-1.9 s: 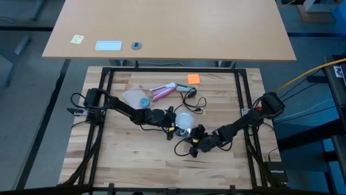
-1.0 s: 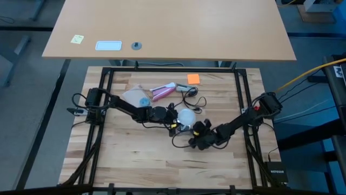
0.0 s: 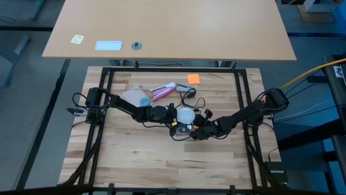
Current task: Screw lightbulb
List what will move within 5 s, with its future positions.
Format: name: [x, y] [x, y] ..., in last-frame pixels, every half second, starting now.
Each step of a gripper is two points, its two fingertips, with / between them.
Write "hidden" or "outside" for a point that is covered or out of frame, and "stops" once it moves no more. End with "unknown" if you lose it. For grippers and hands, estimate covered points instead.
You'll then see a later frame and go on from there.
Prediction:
white light bulb: [185, 116] [186, 118] [186, 122] [186, 124] [187, 124] [187, 123] [188, 122] [186, 124] [186, 120] [186, 116] [186, 115]
black power cord: [190, 101] [191, 102] [191, 103] [191, 104] [191, 105] [189, 105] [183, 108] [175, 111] [173, 110] [171, 108] [168, 109]
grey stapler: [184, 88] [184, 89] [184, 89] [184, 90] [184, 90] [183, 90] [181, 93] [177, 95] stops
robot's left gripper: [186, 120]/[186, 124] [186, 120]/[186, 125] [185, 126]/[186, 131] [185, 127]/[186, 132] [185, 127]/[186, 132] [185, 127]/[186, 132] [186, 129]/[186, 134] [185, 126]/[186, 131] [186, 119]/[187, 124] stops
robot's right gripper: [191, 120]/[191, 120] [191, 137]/[191, 137] [190, 141]/[190, 141] [186, 144]/[186, 144] [188, 139]/[188, 139] [189, 132]/[189, 132] [190, 122]/[190, 122] [192, 124]/[192, 124] [189, 137]/[189, 137] [188, 133]/[188, 133] [190, 126]/[190, 126]

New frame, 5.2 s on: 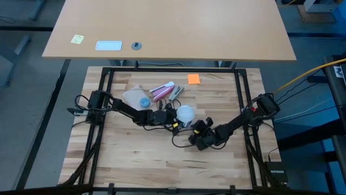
black power cord: [167, 109] [166, 110] [165, 111] [165, 112] [165, 114] [165, 114] [164, 114] stops
robot's left gripper: [185, 121]/[186, 125] [185, 123]/[186, 128] [185, 122]/[186, 127] [185, 115]/[186, 119] [185, 113]/[186, 117] [185, 114]/[187, 118] [185, 116]/[186, 120] [184, 117]/[186, 122] [185, 120]/[186, 124] [184, 114]/[186, 118] [184, 115]/[186, 119]
robot's right gripper: [191, 123]/[191, 123] [193, 116]/[193, 116] [196, 115]/[196, 115] [192, 128]/[192, 128] [187, 132]/[188, 131] [185, 128]/[187, 126] [188, 123]/[190, 121] [193, 118]/[194, 117] [197, 116]/[198, 115] [189, 129]/[190, 127] [187, 126]/[188, 125]

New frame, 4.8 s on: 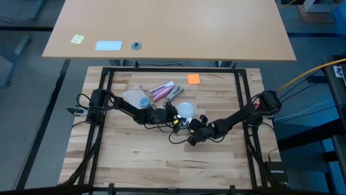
robot's right gripper: [187, 128]/[188, 127] [189, 123]/[190, 122] [192, 113]/[193, 113] [192, 122]/[192, 122] [185, 130]/[185, 129] [180, 130]/[181, 127] [175, 134]/[174, 128] [178, 131]/[177, 125] [177, 129]/[176, 124] stops

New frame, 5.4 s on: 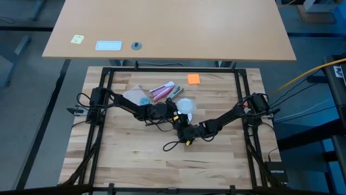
robot's right gripper: [175, 127]/[175, 125] [175, 127]/[175, 127] [177, 131]/[177, 131] [176, 127]/[176, 127] [180, 124]/[180, 124] [186, 132]/[186, 132] [199, 134]/[199, 134] [186, 137]/[186, 136] [183, 135]/[184, 135] [183, 137]/[185, 134] [187, 135]/[190, 130]

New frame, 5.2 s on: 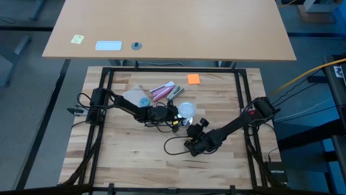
robot's right gripper: [186, 130]/[189, 126] [187, 128]/[189, 124] [189, 121]/[192, 118] [191, 117]/[194, 114] [190, 121]/[193, 117] [184, 128]/[187, 124] [187, 124]/[190, 120] [193, 121]/[196, 118] [195, 119]/[198, 116] [194, 121]/[197, 118] [195, 122]/[197, 118]

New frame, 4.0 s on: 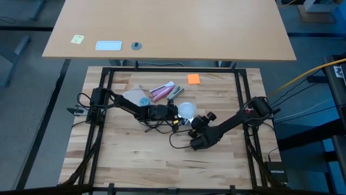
robot's left gripper: [185, 115]/[186, 120] [185, 114]/[186, 120] [185, 113]/[187, 122] [184, 112]/[187, 120] [184, 111]/[187, 118] [185, 113]/[187, 121] [185, 114]/[187, 121] [185, 114]/[187, 122] [184, 109]/[186, 118] [177, 109]/[179, 118] [165, 114]/[167, 122]
robot's right gripper: [195, 119]/[198, 116] [194, 121]/[197, 118] [195, 122]/[197, 118] [195, 123]/[198, 119] [195, 123]/[198, 119] [189, 122]/[192, 118] [187, 125]/[189, 121] stops

